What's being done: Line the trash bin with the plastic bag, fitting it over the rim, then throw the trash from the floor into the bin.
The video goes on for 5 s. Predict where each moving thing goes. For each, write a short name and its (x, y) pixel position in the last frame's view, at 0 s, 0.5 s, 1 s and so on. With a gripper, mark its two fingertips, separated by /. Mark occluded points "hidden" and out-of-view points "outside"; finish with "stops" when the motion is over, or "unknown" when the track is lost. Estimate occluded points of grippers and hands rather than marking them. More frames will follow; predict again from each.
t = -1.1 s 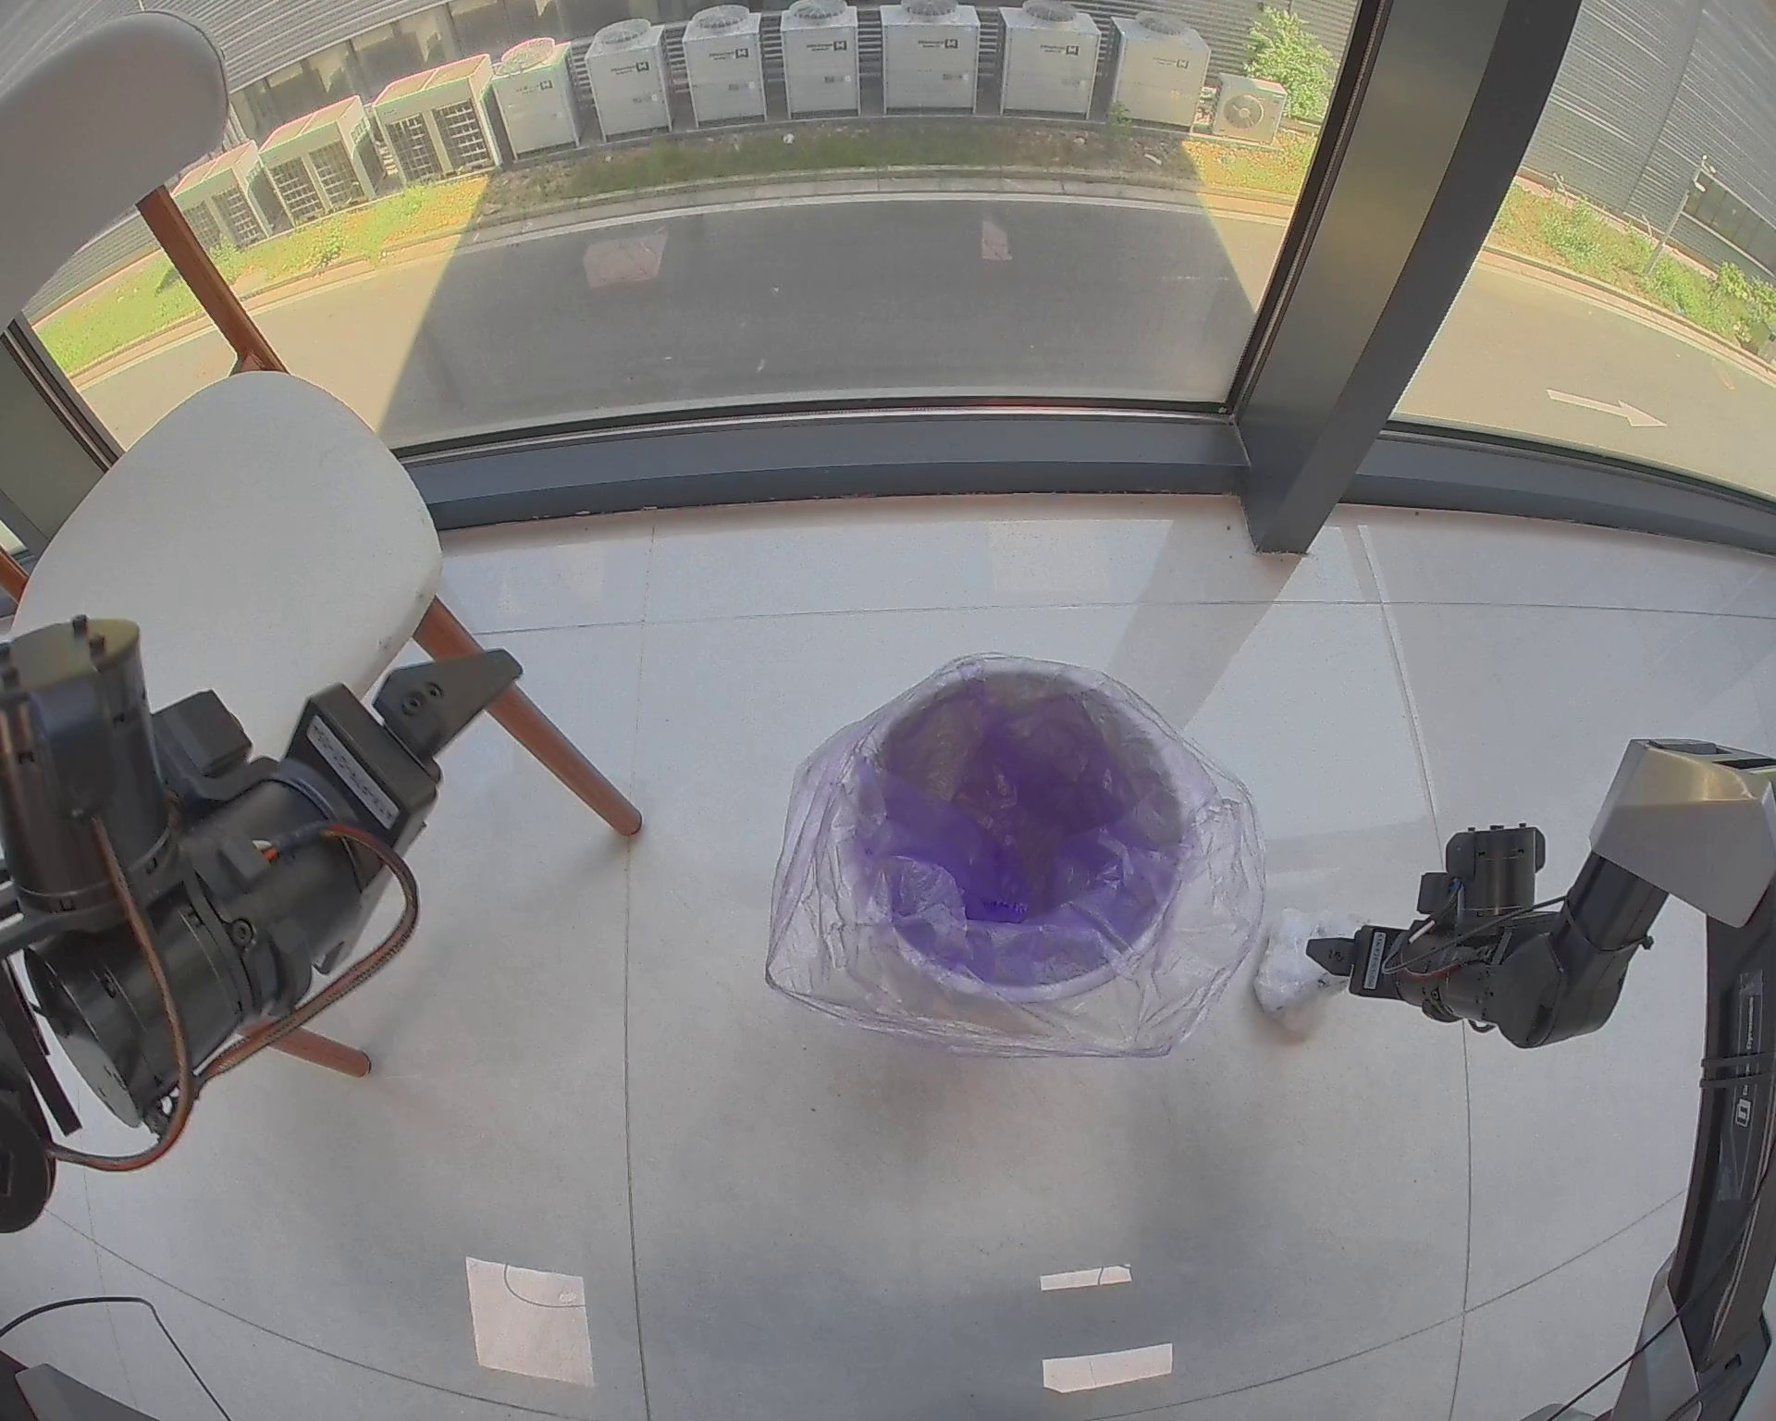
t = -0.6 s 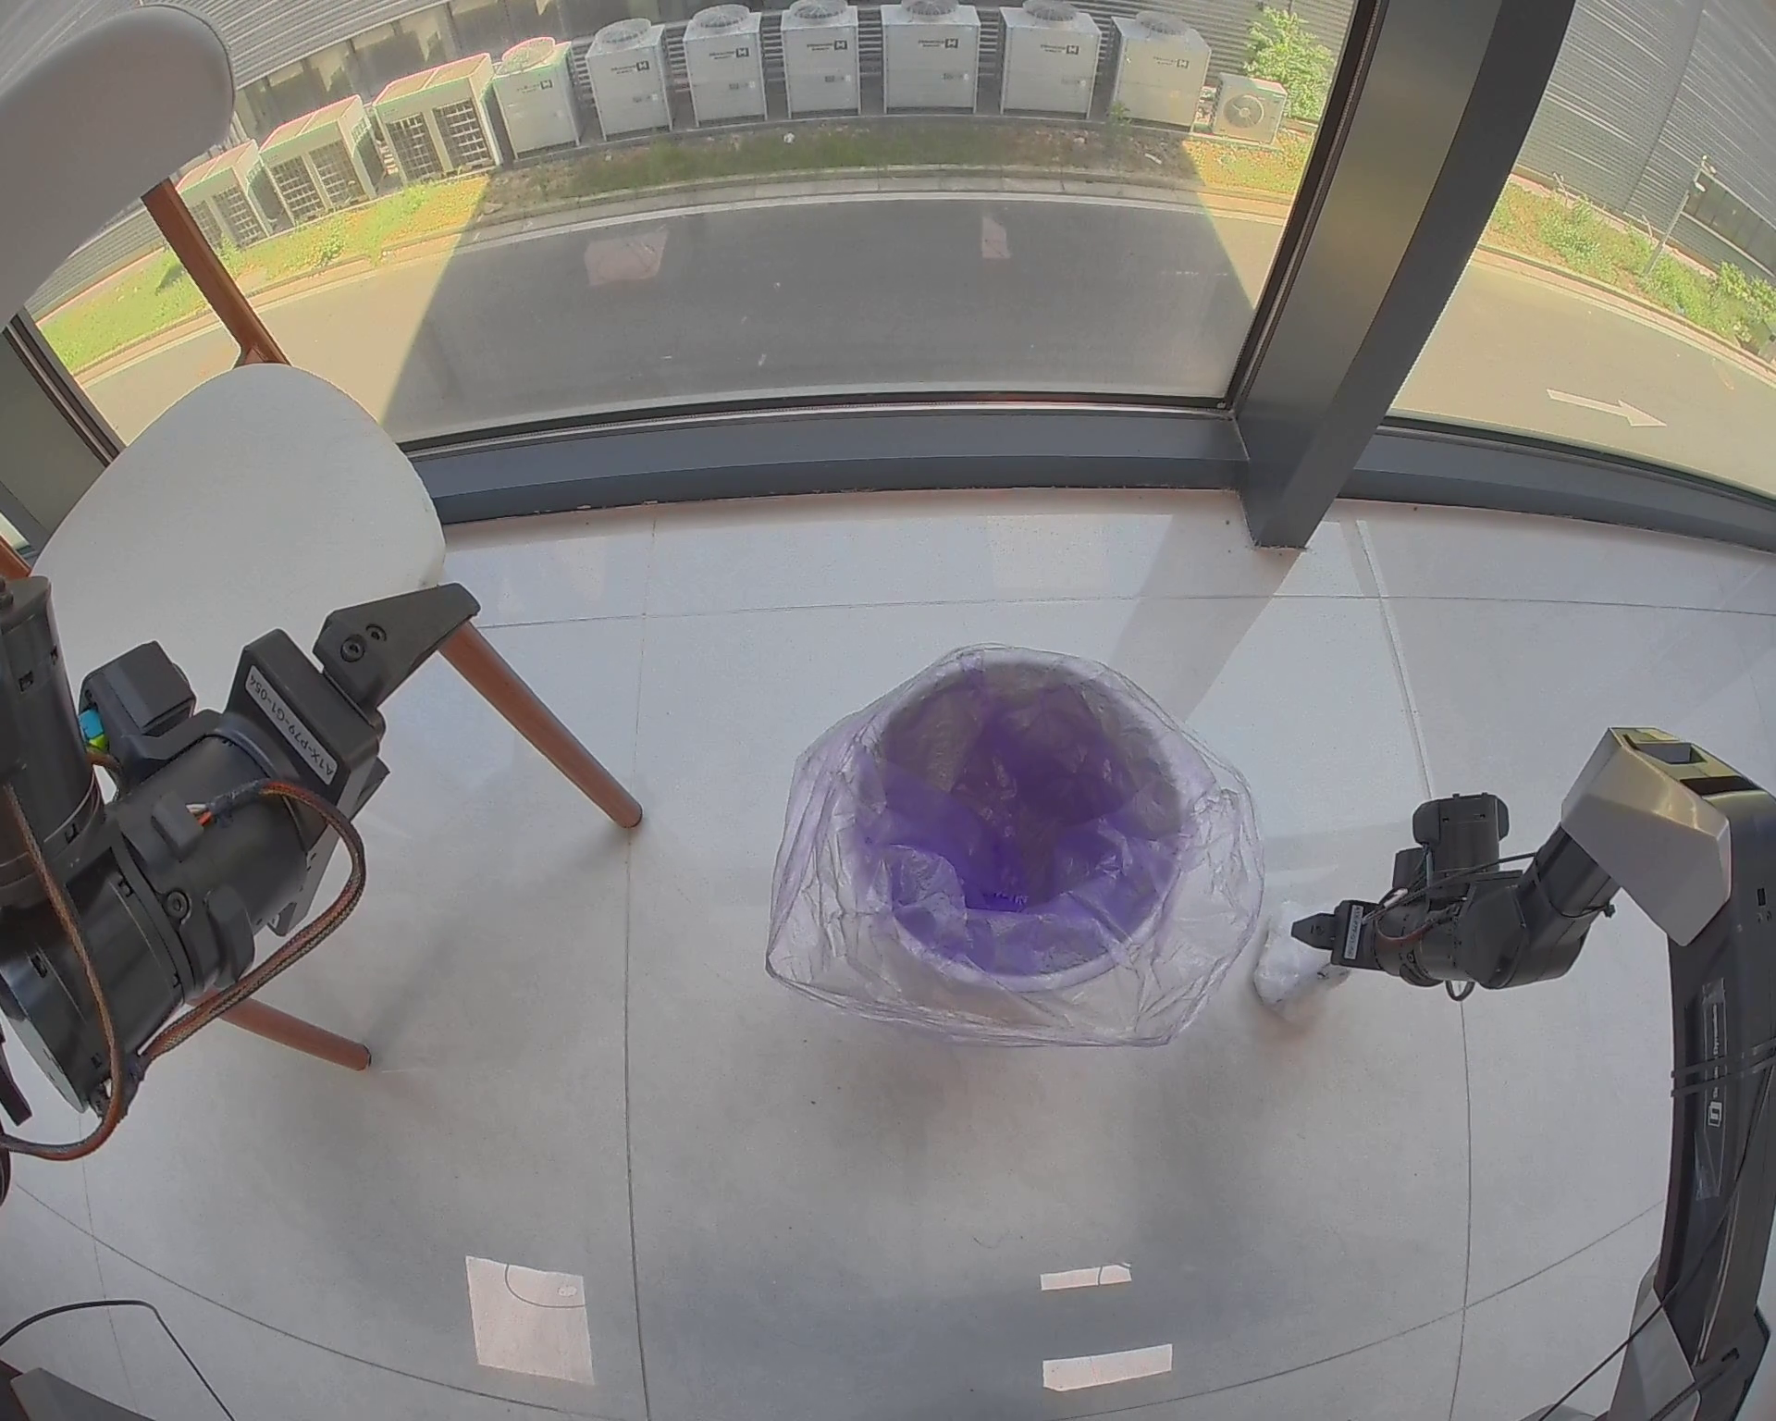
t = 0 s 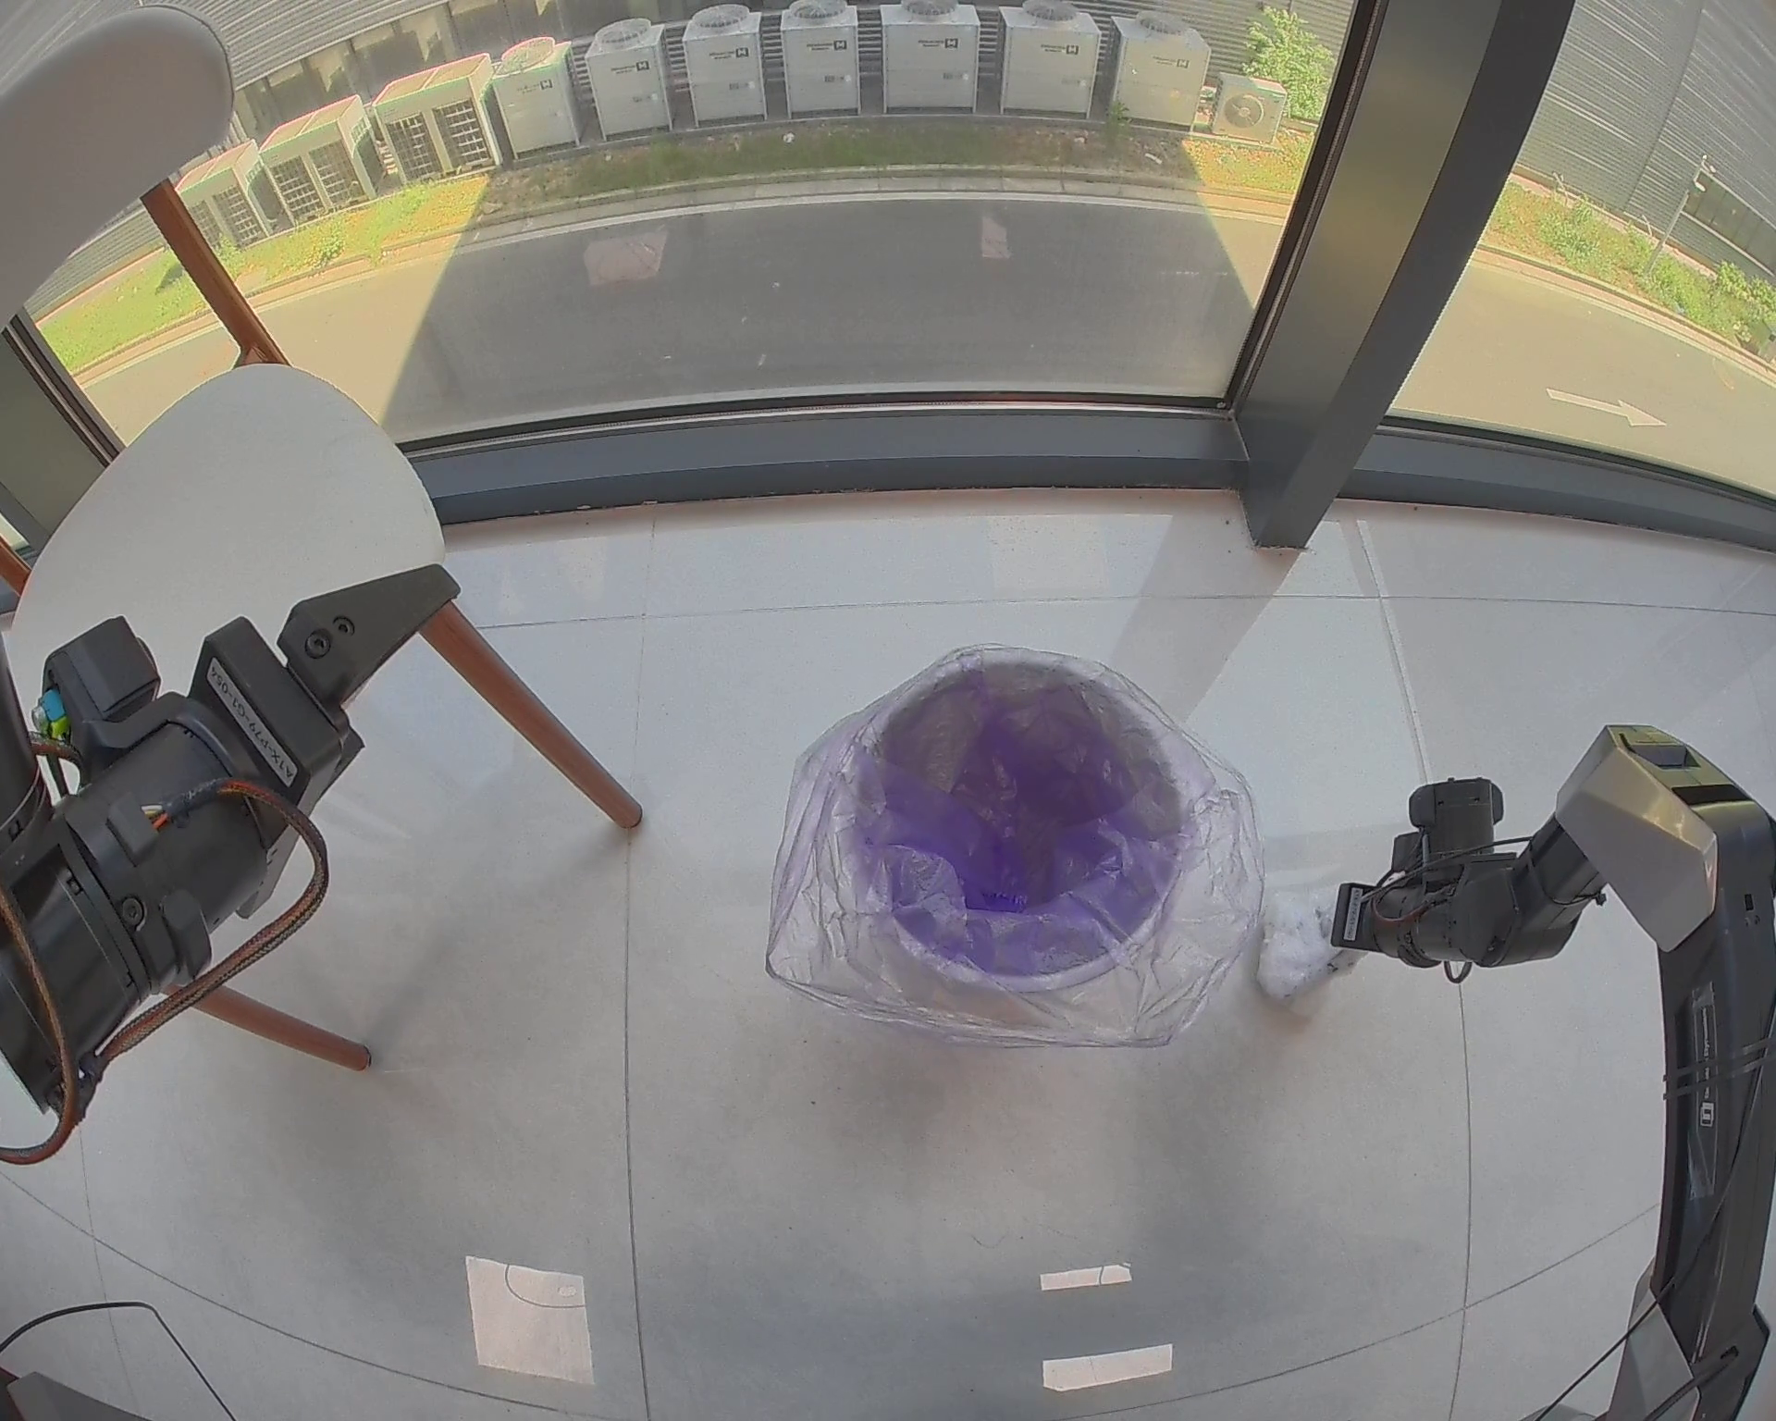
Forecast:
crumpled white paper: (1307, 941) (1382, 808) (1258, 747) (1134, 687) (1018, 663) (997, 731) (990, 774) (997, 794) (1009, 817) (1018, 846) (1018, 846)
robot's left gripper: (348, 739)/(440, 589) (316, 701)/(395, 539) (274, 685)/(354, 530) (254, 737)/(331, 595) (220, 772)/(290, 637) (210, 780)/(278, 648) (212, 779)/(281, 647) (212, 780)/(281, 649) (212, 780)/(282, 649) (204, 780)/(273, 648) (172, 780)/(239, 652)
robot's right gripper: (1345, 922)/(1351, 923) (1421, 781)/(1428, 783) (1386, 596)/(1393, 598) (1219, 586)/(1228, 587) (1068, 632)/(1077, 632) (1045, 709)/(1054, 708) (1032, 752)/(1041, 752) (1039, 776)/(1047, 776) (1030, 784)/(1064, 781) (988, 765)/(1098, 758) (1095, 627)/(1215, 648)

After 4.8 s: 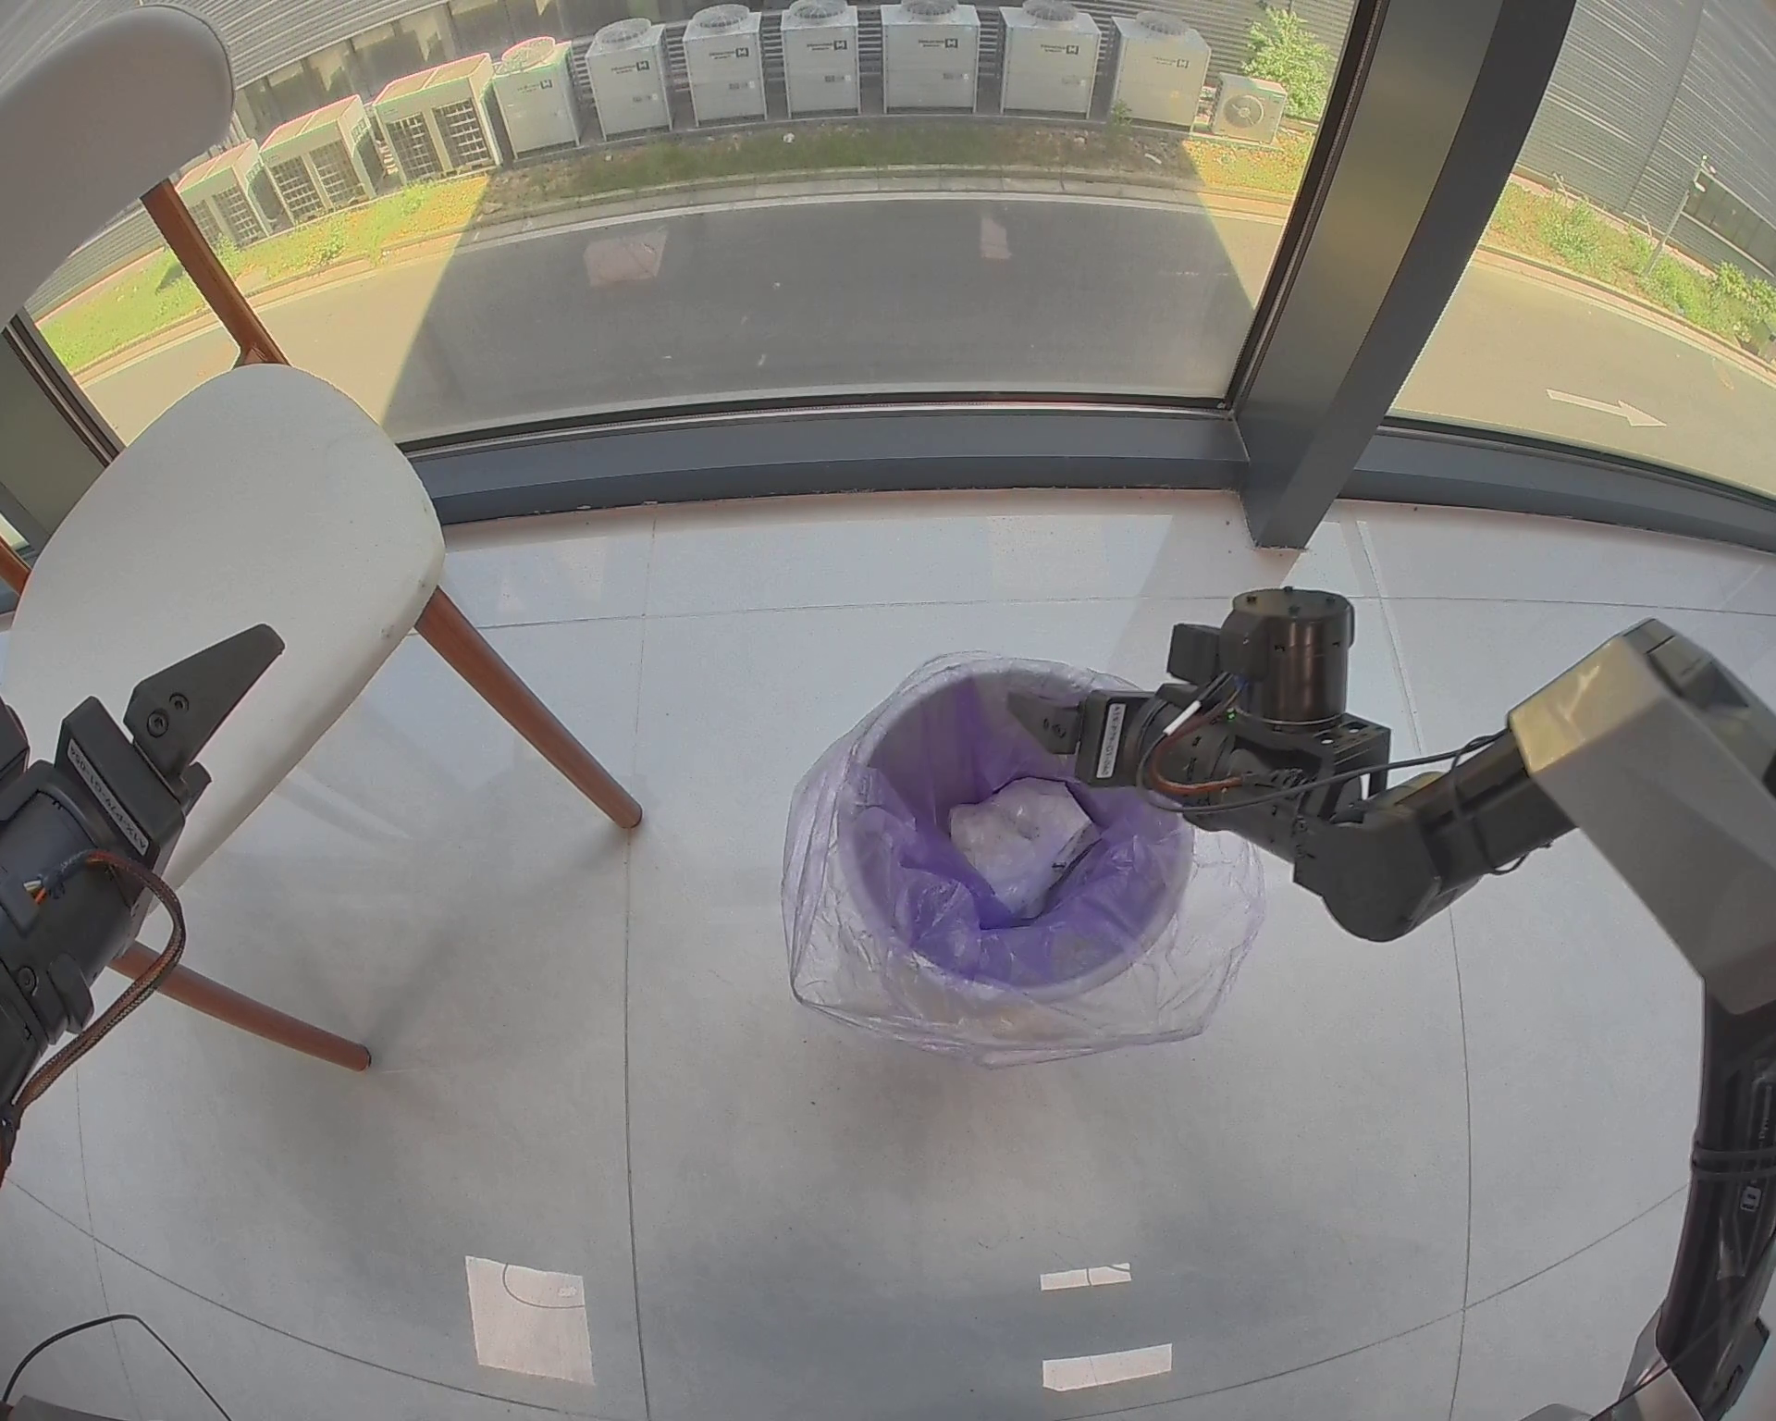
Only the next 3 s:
robot's left gripper: (196, 775)/(266, 645) (124, 840)/(188, 730) (64, 1028)/(129, 974) (76, 1178)/(162, 1189) (144, 1210)/(272, 1310) (103, 1197)/(230, 1269) (76, 1195)/(200, 1246)
robot's right gripper: (1018, 696)/(1135, 703) (1321, 541)/(1432, 581) (1649, 853)/(1733, 840) (1656, 1180)/(1749, 1125) (1666, 1196)/(1761, 1130) stops

